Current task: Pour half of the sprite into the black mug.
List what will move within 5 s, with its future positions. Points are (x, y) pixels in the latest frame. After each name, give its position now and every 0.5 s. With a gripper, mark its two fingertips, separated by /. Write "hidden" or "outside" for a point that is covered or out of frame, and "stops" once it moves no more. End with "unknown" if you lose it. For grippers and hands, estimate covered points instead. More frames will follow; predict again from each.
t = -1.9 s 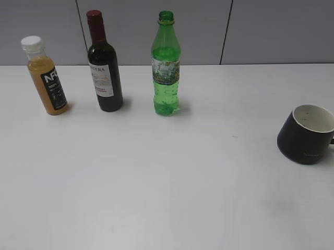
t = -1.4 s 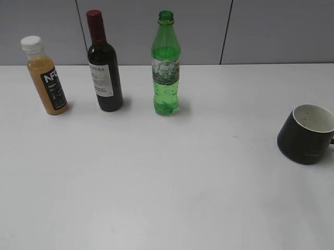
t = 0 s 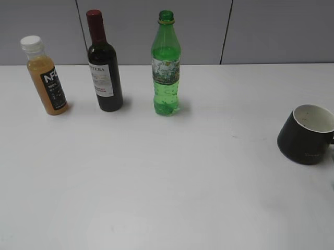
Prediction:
black mug with white interior: (307, 134) (307, 134) (307, 134) (307, 134) (306, 134) (302, 138) (283, 136) (264, 134) (230, 138) (193, 143) (170, 154)
robot's right gripper: outside outside outside (333, 128)/outside outside (331, 127)/(333, 127) outside (295, 115)/(296, 115) (237, 100)/(238, 99) (194, 109)/(195, 108) (179, 123)/(180, 122)

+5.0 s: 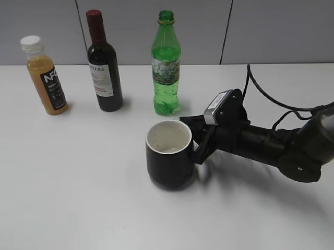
black mug with white interior: (170, 154) (168, 160) stops
robot's right gripper: (179, 123)/(180, 122) (176, 131)/(178, 128) (183, 136)/(188, 131) (205, 135)/(213, 129) (247, 76)/(269, 73) (261, 63)/(282, 59) (293, 53)/(326, 50) (326, 72)/outside outside outside outside

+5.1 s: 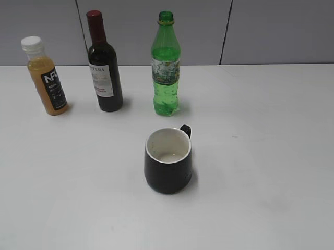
robot's left gripper: outside outside outside outside outside outside outside outside (3, 26)/(43, 38) (78, 54)/(106, 67) (113, 51)/(140, 63)

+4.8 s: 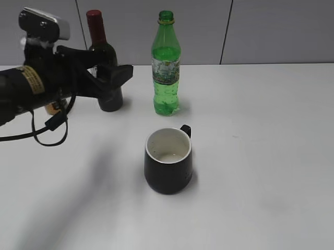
green Sprite bottle: (166, 65) (166, 65) (166, 65) (166, 65) (166, 65) (167, 65) (167, 64) (151, 62) (113, 64) (72, 86) (72, 101)
robot's left gripper: (101, 57)/(129, 70) (134, 50)/(160, 62) (141, 58)/(166, 67) (155, 62)/(179, 72) (163, 65)/(186, 75) (167, 66)/(184, 73) (168, 67)/(183, 73) (152, 64)/(169, 71) (114, 65)/(133, 73) (69, 86)/(92, 97) (61, 94)/(85, 111)

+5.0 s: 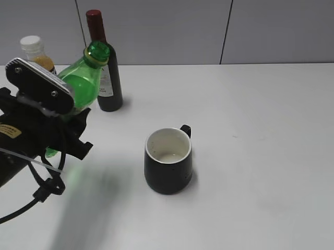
green Sprite bottle: (72, 101) (68, 96) (66, 94) (66, 94) (68, 96) (69, 98) (71, 100) (71, 98) (70, 93) (68, 90) (66, 89)
robot's left gripper: (61, 94)/(85, 111) (55, 85)/(74, 106) (56, 84)/(73, 106) (56, 84)/(73, 106) (62, 89)/(76, 112) (71, 90)/(82, 114) (69, 86)/(77, 110) (70, 78)/(75, 103) (67, 73)/(72, 98) (66, 69)/(72, 94) (61, 70)/(67, 95)

